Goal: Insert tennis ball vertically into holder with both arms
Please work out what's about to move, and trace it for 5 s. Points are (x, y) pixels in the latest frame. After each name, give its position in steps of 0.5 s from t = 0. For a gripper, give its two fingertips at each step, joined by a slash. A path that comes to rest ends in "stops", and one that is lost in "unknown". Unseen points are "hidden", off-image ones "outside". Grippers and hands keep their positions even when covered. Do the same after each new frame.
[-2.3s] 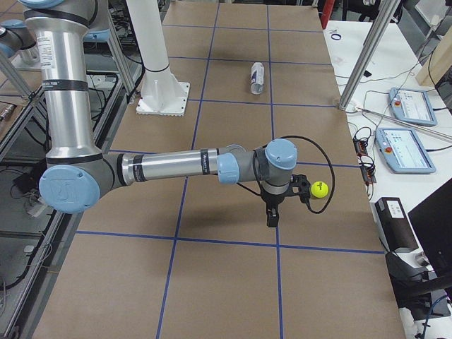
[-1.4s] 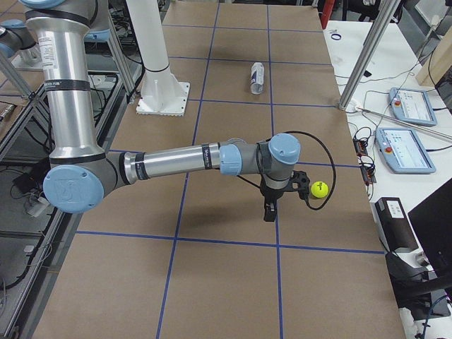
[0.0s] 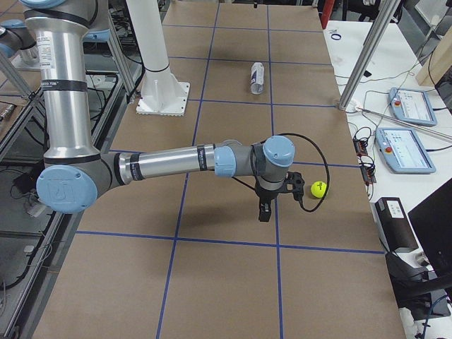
robot's left gripper: (257, 9)/(253, 13) (269, 21)/(261, 25) (271, 42)/(261, 45) (264, 59)/(251, 62) (265, 67)/(249, 69) (264, 78)/(249, 78) (264, 82)/(249, 82) (263, 85)/(248, 86) (264, 89)/(249, 90) stops

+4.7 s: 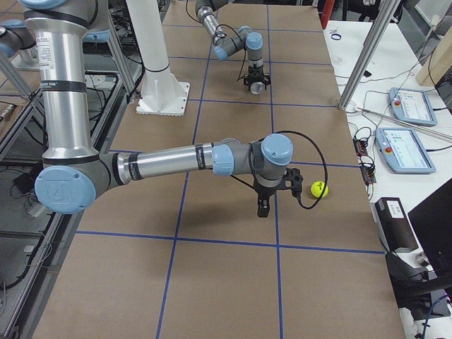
clear tennis ball can: (257, 78) (257, 78) (258, 78) (260, 78) (262, 76) (264, 76) (266, 76) (264, 77) (261, 78) stops
robot's left gripper: (264, 90)/(249, 91) (265, 92)/(250, 93) (265, 93)/(250, 94) (266, 92)/(253, 93) (268, 87)/(256, 89) (275, 80)/(262, 86) (282, 69)/(270, 75) (277, 64)/(266, 70) (273, 65)/(262, 69) stops
robot's right gripper: (260, 191)/(260, 214) (260, 191)/(260, 214) (260, 191)/(260, 214) (260, 191)/(260, 214) (260, 190)/(261, 213) (262, 179)/(263, 202) (260, 156)/(261, 178) (255, 142)/(254, 161) (245, 143)/(244, 159) (236, 149)/(236, 165) (233, 154)/(233, 169)

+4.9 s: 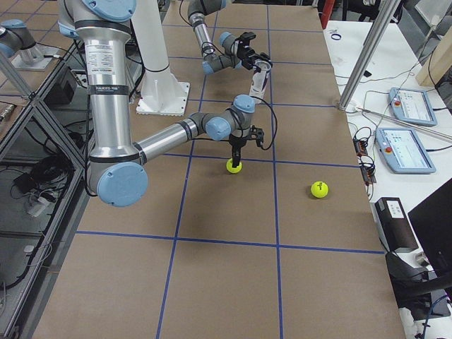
clear tennis ball can: (259, 81) (258, 81) (258, 82) (257, 84) (255, 85) stops
yellow tennis ball: (234, 165) (234, 165) (233, 164) (234, 159) (243, 127) (252, 95) (257, 77) (260, 64) (259, 63) stops
robot's left gripper: (271, 66)/(261, 71) (271, 66)/(261, 71) (270, 67)/(260, 72) (269, 69)/(259, 74) (266, 71)/(256, 75) (264, 73)/(254, 77) stops
robot's right gripper: (233, 153)/(234, 168) (234, 157)/(235, 172) (234, 158)/(235, 172) (234, 157)/(235, 168) (240, 133)/(239, 144) (253, 93)/(250, 104) (258, 71)/(254, 82) (263, 59)/(258, 70) (263, 57)/(258, 68) (259, 57)/(255, 67) (258, 58)/(254, 69)

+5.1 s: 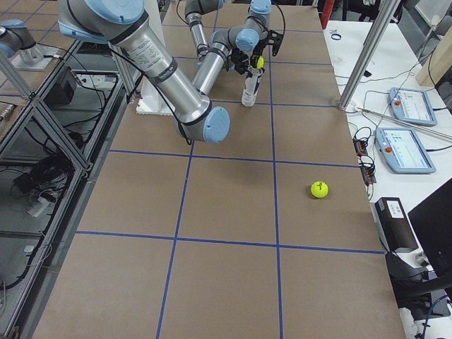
yellow tennis ball: (256, 62) (251, 80) (246, 97) stops
yellow tennis ball: (319, 189) (319, 189) (319, 189) (319, 189) (319, 189) (319, 189) (320, 189) (321, 189) (300, 150) (276, 105) (263, 79)
robot's right gripper: (259, 57)/(254, 69) (261, 57)/(255, 71) (288, 88)/(283, 102) (312, 135)/(308, 149) (319, 169)/(316, 184) (319, 179)/(317, 194) (320, 181)/(317, 196) (320, 184)/(318, 195) (311, 145)/(307, 155) (276, 95)/(269, 104) (265, 75)/(257, 84)

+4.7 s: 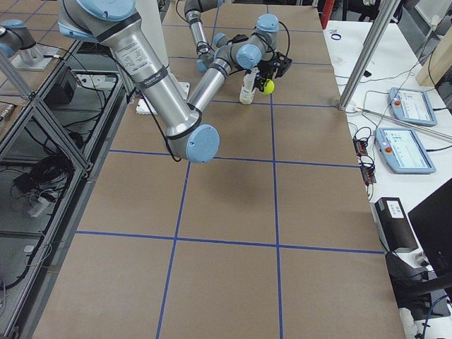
yellow tennis ball: (266, 86) (261, 74) (257, 65) (255, 62) (254, 64) (252, 67) (250, 75) (247, 88) (247, 88) (247, 88) hidden
robot's left gripper: (262, 68)/(251, 73) (261, 68)/(250, 73) (260, 69)/(249, 73) (259, 70)/(247, 74) (258, 70)/(246, 74) (258, 70)/(246, 74) (258, 70)/(246, 74) (258, 68)/(246, 72) (255, 57)/(243, 61) (259, 44)/(248, 49) (268, 35)/(261, 40)
robot's right gripper: (269, 84)/(262, 93) (263, 70)/(256, 78) (259, 60)/(252, 69) (257, 59)/(250, 67) (256, 59)/(249, 67) (254, 59)/(247, 67) (254, 57)/(244, 68) (254, 56)/(244, 68) (255, 59)/(245, 71) (268, 73)/(258, 86) (284, 110)/(275, 124)

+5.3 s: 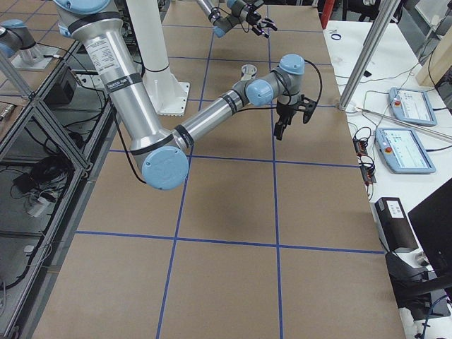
robot's left gripper: (277, 30)/(270, 37) (288, 19)/(284, 27) (282, 7)/(282, 12) outside/(275, 4) (265, 0)/(268, 5) (264, 0)/(267, 5) outside/(263, 2) outside outside stops
robot's right gripper: (288, 130)/(280, 144) (291, 155)/(286, 171) (291, 174)/(288, 193) (281, 192)/(280, 214) (272, 201)/(273, 225) (270, 205)/(273, 229) (268, 209)/(271, 233) (266, 212)/(268, 235) (262, 214)/(264, 238) stops

